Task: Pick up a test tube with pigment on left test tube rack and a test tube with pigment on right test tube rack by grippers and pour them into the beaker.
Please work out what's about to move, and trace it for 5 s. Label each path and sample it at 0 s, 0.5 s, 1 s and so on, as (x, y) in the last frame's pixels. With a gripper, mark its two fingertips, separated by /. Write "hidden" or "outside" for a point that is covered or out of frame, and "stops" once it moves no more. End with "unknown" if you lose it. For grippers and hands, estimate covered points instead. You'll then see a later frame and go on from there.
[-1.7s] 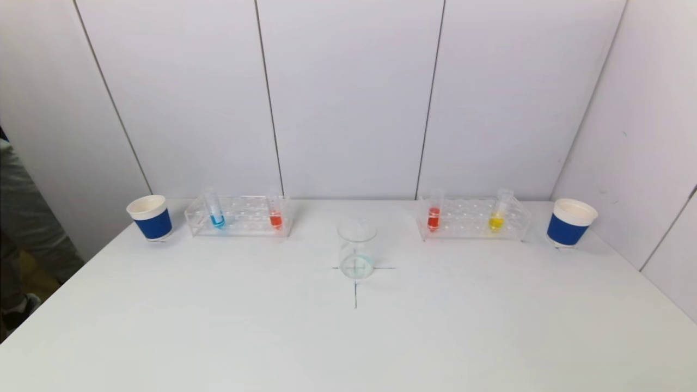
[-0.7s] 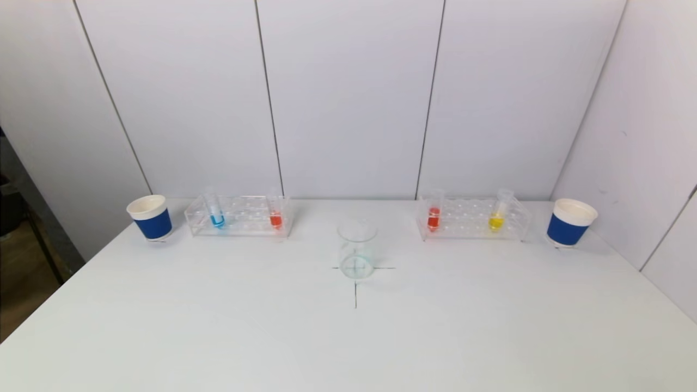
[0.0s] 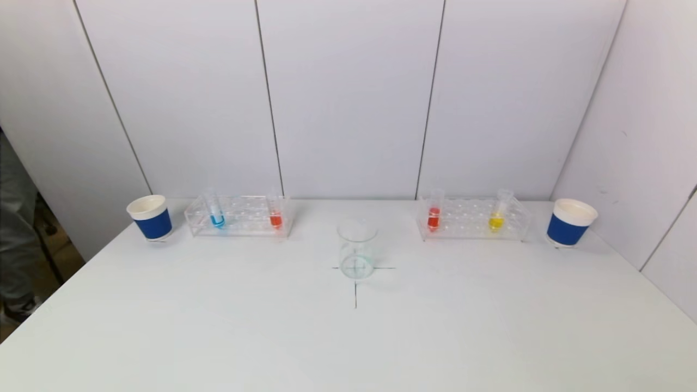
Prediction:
robot's left gripper: outside outside outside/(66, 225) (82, 194)/(149, 195) (136, 197)/(190, 199) (164, 209)/(211, 209) (167, 209)/(211, 208) (171, 206)/(214, 206) (176, 201)/(218, 201) (180, 195)/(221, 195) (185, 194)/(225, 196)

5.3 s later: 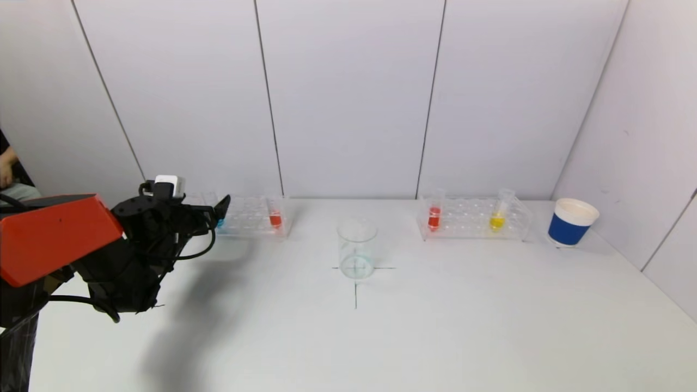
robot's left gripper: (183, 193)/(223, 194) (180, 191)/(221, 190) (185, 191)/(226, 190) (187, 191)/(228, 190) (188, 192)/(228, 191) (187, 190)/(228, 189) (187, 189)/(228, 188) (189, 189)/(226, 188) (202, 188)/(212, 188) stops

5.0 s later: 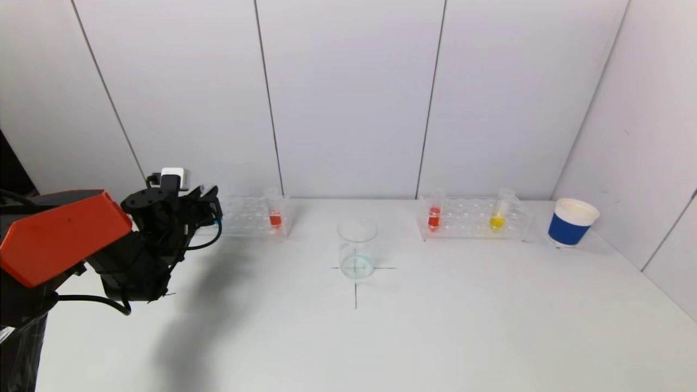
test tube with blue pigment: (212, 206) (206, 188) (198, 167) (196, 142) (217, 120) (264, 118) (296, 139) (316, 162) (321, 176) (327, 197) (326, 195)
robot's left gripper: (201, 185)/(210, 185) (195, 168)/(204, 168) (185, 145)/(195, 145) (182, 116)/(193, 116) (201, 88)/(213, 88) (250, 79)/(262, 80) (294, 96)/(305, 99) (318, 127)/(326, 133) (329, 147)/(336, 155) (336, 171)/(340, 180) (342, 193)/(344, 204)

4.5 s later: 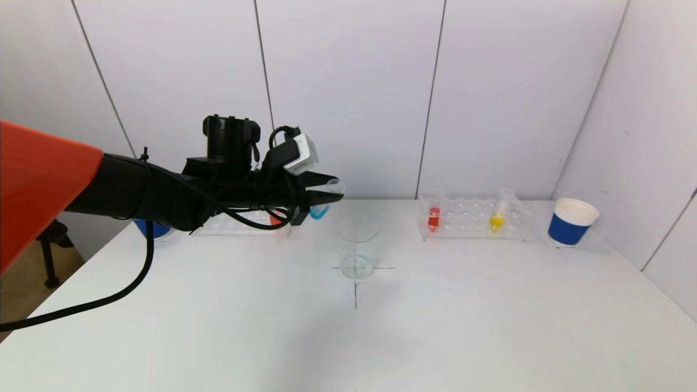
test tube with blue pigment: (328, 198) (326, 195) (325, 192) (324, 189) (327, 181) (333, 181) (335, 185) (338, 187) (341, 189) stops
robot's left gripper: (336, 173)/(340, 183) (342, 194)/(344, 205) (340, 192)/(342, 203) (342, 173)/(343, 185) (345, 166)/(345, 178) (349, 170)/(350, 182) (351, 173)/(352, 185) (350, 177)/(351, 189) (351, 181)/(352, 192) (354, 186)/(354, 197) (354, 186)/(354, 196)

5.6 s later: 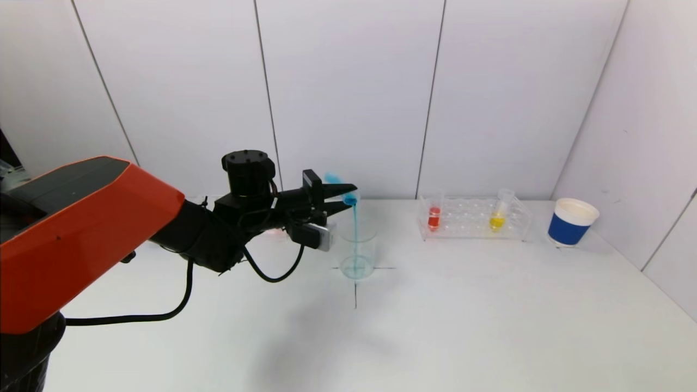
test tube with blue pigment: (343, 189) (343, 188) (343, 183) (344, 179) (345, 179) (345, 178) (330, 161) (280, 117) (219, 116) (158, 114) (114, 123)
robot's left gripper: (354, 184)/(353, 194) (353, 184)/(352, 194) (354, 181)/(353, 190) (355, 176)/(354, 185) (356, 176)/(354, 184) (357, 177)/(356, 186) (350, 152)/(353, 164) (298, 95)/(307, 104) (212, 71)/(225, 77) (129, 70)/(145, 72) (94, 90)/(110, 90)

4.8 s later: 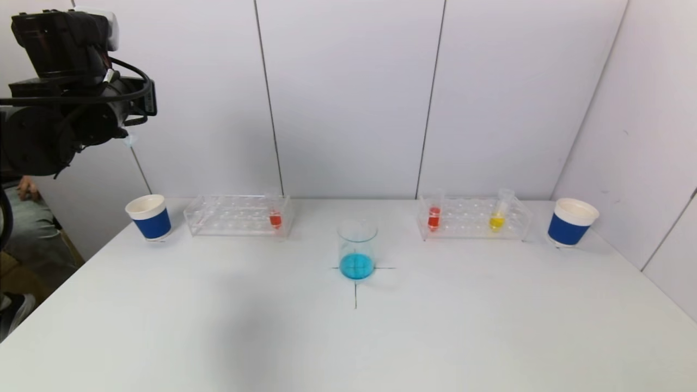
test tube with blue pigment: (121, 113) (103, 138) (104, 153) (122, 166) (137, 179) (142, 185) (144, 187) (145, 189) (147, 198) stops
robot's left gripper: (107, 79)/(123, 80) (85, 111)/(99, 110) (86, 131)/(100, 130) (109, 144)/(121, 143) (122, 158)/(133, 156) (126, 164)/(137, 162) (127, 165)/(138, 164) (128, 169)/(139, 167) (129, 177)/(140, 176) stops

